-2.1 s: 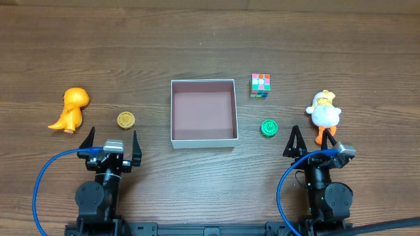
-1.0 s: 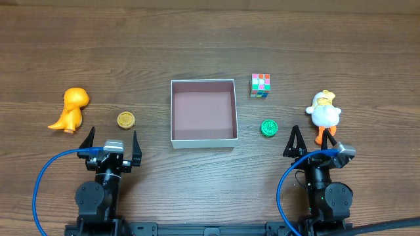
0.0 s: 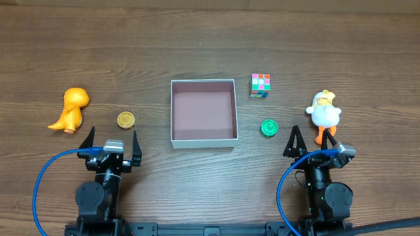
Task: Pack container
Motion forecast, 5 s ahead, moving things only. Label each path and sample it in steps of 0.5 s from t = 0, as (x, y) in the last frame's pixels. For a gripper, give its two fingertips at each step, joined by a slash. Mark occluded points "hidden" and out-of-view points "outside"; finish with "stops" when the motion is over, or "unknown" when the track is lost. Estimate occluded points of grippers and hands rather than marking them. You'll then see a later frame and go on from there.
robot's right gripper: (296, 127)/(325, 131) (297, 126)/(326, 129) (304, 122)/(336, 121) (304, 89)/(339, 94) (298, 68)/(336, 71) (278, 82)/(311, 84) (260, 81)/(290, 82) (259, 76)/(289, 78) (257, 84)/(286, 85) (251, 83)/(280, 85) (248, 84)/(277, 85)

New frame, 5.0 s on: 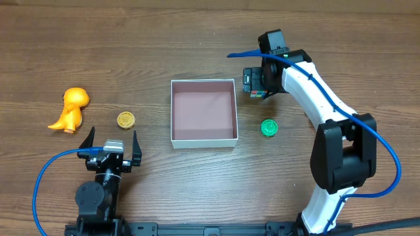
multicolored puzzle cube: (260, 85) (260, 85) (260, 85) (260, 85) (260, 85) (260, 85) (260, 85) (260, 85) (260, 85) (260, 85) (260, 76)

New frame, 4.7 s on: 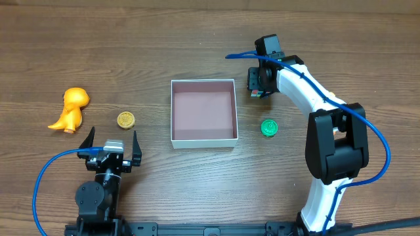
multicolored puzzle cube: (261, 85) (260, 70) (260, 56) (241, 71) (229, 85) (228, 95) (224, 95) stops
robot's right gripper: (253, 83)/(270, 83) (254, 70)/(271, 70) (250, 49)/(269, 49) (225, 69)/(244, 68) (220, 81)/(238, 80) (215, 90)/(233, 89) (209, 90)/(227, 88) (210, 92)/(227, 91) stops

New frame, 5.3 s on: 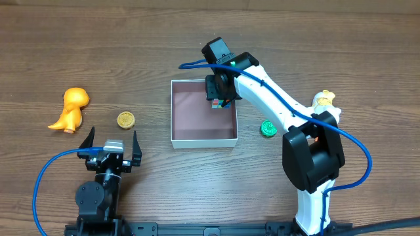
robot's right gripper: (213, 93)/(230, 92) (212, 93)/(230, 92) (216, 87)/(224, 87) (205, 92)/(207, 91) (207, 99)/(207, 99) (207, 99)/(207, 99) (210, 98)/(210, 98) (211, 97)/(211, 97) stops

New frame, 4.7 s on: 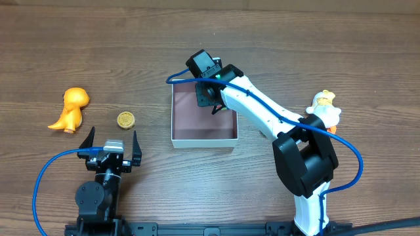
robot's right gripper: (213, 96)/(214, 96) (213, 95)/(214, 95) (213, 95)/(213, 94) (213, 98)/(214, 98) (214, 99)/(214, 99) (208, 77)/(210, 76) (233, 48)/(271, 46) (323, 40)/(361, 54) (330, 91)/(361, 108) (312, 103)/(340, 117) (309, 105)/(338, 117)

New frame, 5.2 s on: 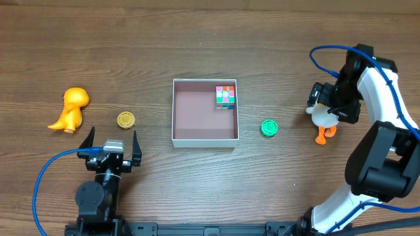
white plush duck: (324, 115) (323, 115) (323, 106) (315, 88) (266, 75) (229, 99) (226, 97) (223, 94) (221, 104) (215, 106) (218, 109)
robot's right gripper: (310, 106)/(338, 118) (316, 114)/(331, 120) (322, 116)/(326, 118) (323, 88)/(326, 89) (266, 79)/(268, 79) (233, 111)/(236, 111) (228, 101)/(230, 101) (223, 103)/(224, 104) (223, 108)/(225, 109) (217, 111)/(220, 111) (219, 118)/(226, 119)

